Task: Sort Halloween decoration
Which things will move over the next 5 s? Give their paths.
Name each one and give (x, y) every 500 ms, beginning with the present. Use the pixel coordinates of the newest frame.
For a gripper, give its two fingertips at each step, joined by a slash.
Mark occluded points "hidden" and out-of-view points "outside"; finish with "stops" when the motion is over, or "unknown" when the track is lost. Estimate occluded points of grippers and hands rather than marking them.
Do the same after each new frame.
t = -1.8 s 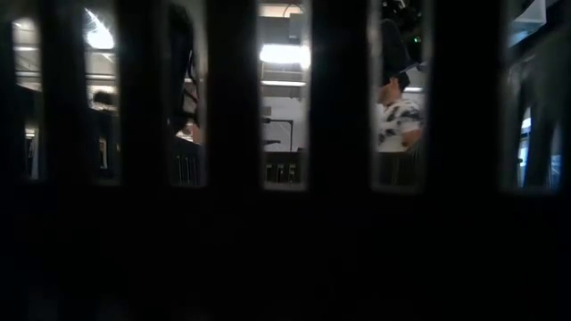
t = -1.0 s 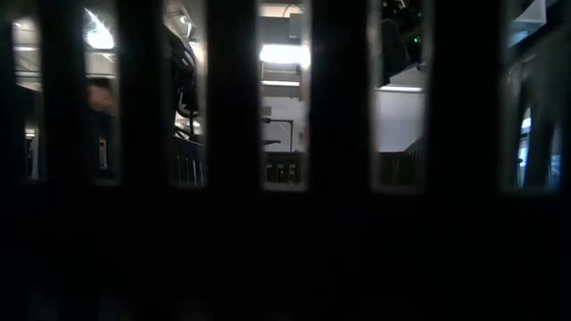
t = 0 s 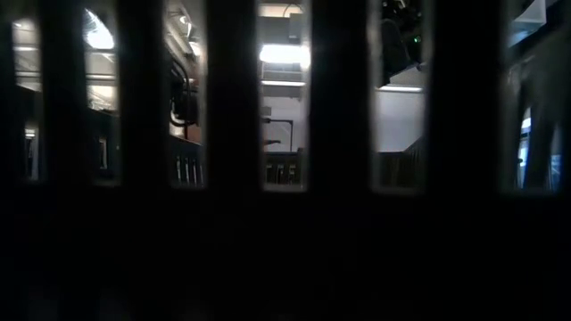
left gripper: (168, 164)/(150, 165) (159, 155)/(150, 157) (149, 136)/(140, 139) (146, 128)/(133, 131) (152, 135)/(131, 139) (159, 150)/(132, 154) (165, 162)/(146, 164) (165, 163)/(155, 165) (182, 154)/(172, 157) (225, 137)/(211, 141) (267, 119)/(251, 125)

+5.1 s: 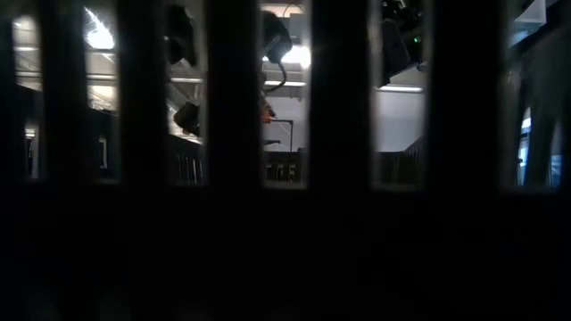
orange Halloween decoration: (261, 112) (264, 124) (267, 133) hidden hidden hidden hidden hidden hidden hidden hidden
left gripper: (276, 116)/(259, 122) (279, 114)/(243, 133) (283, 112)/(231, 141) (283, 105)/(229, 138) (269, 94)/(215, 121) (245, 69)/(194, 86) (237, 55)/(191, 72) (238, 54)/(193, 71) (239, 50)/(201, 67) (239, 43)/(216, 58) (239, 39)/(221, 54)
right gripper: (371, 86)/(378, 87) (371, 86)/(378, 87) (371, 86)/(378, 87) (371, 86)/(378, 87) (371, 86)/(378, 87) (371, 85)/(378, 87) (365, 76)/(371, 79) (354, 53)/(359, 58) (349, 31)/(353, 37) (346, 14)/(349, 21) (359, 21)/(360, 29)

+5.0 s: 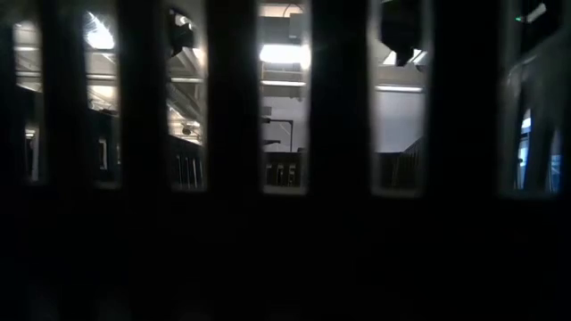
left gripper: (239, 39)/(221, 54) (239, 40)/(222, 55) (239, 41)/(223, 56) (238, 43)/(224, 58) (236, 48)/(225, 64) (219, 58)/(212, 75) (202, 69)/(200, 86) (205, 59)/(204, 76) (205, 59)/(204, 76) (205, 59)/(204, 76) (186, 70)/(183, 86)
right gripper: (359, 21)/(360, 29) (368, 23)/(367, 33) (377, 24)/(375, 37) (380, 39)/(379, 53) (384, 58)/(384, 69) (383, 62)/(384, 73) (382, 67)/(384, 78) (411, 99)/(415, 106) (451, 133)/(457, 142) (479, 169)/(496, 175) (464, 179)/(486, 185)

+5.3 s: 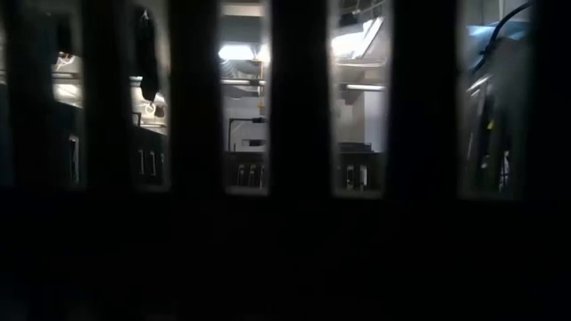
left gripper: (158, 87)/(150, 101) (158, 87)/(150, 101) (158, 87)/(150, 101) (158, 87)/(150, 101) (158, 87)/(150, 101) (158, 87)/(150, 101) (162, 93)/(151, 107) (182, 110)/(159, 128) (218, 104)/(211, 125) (244, 96)/(242, 116) (254, 87)/(251, 107)
right gripper: (436, 180)/(459, 185) (437, 170)/(459, 175) (433, 162)/(455, 167) (431, 177)/(451, 182) (432, 180)/(442, 184) (417, 159)/(422, 163) (372, 120)/(375, 125) (313, 109)/(315, 114) (295, 103)/(297, 109) (293, 101)/(294, 106) (290, 99)/(292, 104)

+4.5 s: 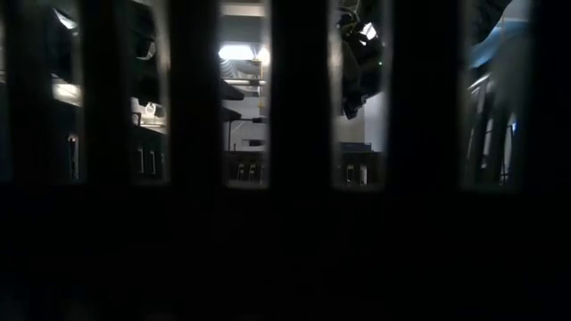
left gripper: (244, 96)/(242, 116) (254, 87)/(251, 107) (259, 85)/(256, 104) (259, 95)/(255, 111) (258, 104)/(254, 118) (256, 103)/(253, 112) (254, 98)/(252, 103) (154, 92)/(152, 97) (67, 103)/(63, 108) (32, 116)/(23, 122) (39, 111)/(16, 123)
right gripper: (293, 101)/(294, 106) (290, 99)/(292, 104) (285, 99)/(287, 104) (277, 102)/(278, 107) (268, 105)/(269, 111) (269, 100)/(272, 112) (272, 92)/(278, 113) (280, 92)/(287, 114) stops

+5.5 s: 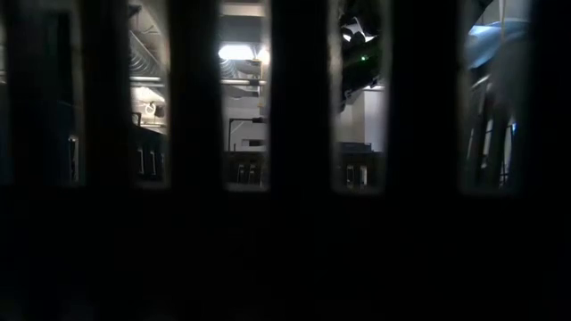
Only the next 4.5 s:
left gripper: (43, 103)/(20, 117) (132, 80)/(114, 96) (197, 75)/(185, 95) (199, 77)/(188, 97) (201, 80)/(189, 99) stops
right gripper: (282, 89)/(289, 111) (283, 91)/(290, 112) (286, 92)/(294, 114) (291, 89)/(298, 111) (323, 102)/(332, 122) (397, 137)/(409, 154) (391, 137)/(400, 155) (365, 127)/(370, 148) (339, 118)/(340, 141) (337, 117)/(338, 140)

